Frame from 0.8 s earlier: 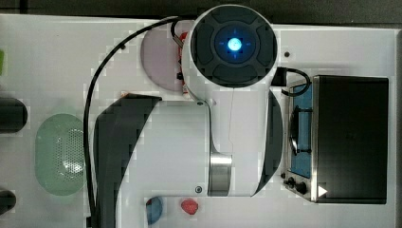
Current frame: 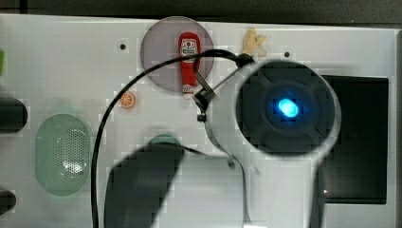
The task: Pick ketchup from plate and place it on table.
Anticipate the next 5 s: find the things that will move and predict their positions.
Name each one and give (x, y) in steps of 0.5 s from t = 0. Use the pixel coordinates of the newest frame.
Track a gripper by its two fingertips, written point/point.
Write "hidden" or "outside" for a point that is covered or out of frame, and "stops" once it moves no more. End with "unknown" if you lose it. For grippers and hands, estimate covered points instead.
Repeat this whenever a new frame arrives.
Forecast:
red ketchup bottle: (189, 64) hidden hidden hidden hidden hidden hidden hidden (192, 67) (201, 85) (212, 114)
gripper: (238, 142)/(208, 107) (212, 113)/(186, 88) (201, 95)/(173, 81) (203, 81)/(176, 76) (204, 75)/(179, 71) (203, 59)/(178, 57) (199, 57)/(181, 56) (198, 56)/(181, 54) (201, 62)/(180, 60) (223, 62)/(199, 57) (233, 101)/(210, 95)

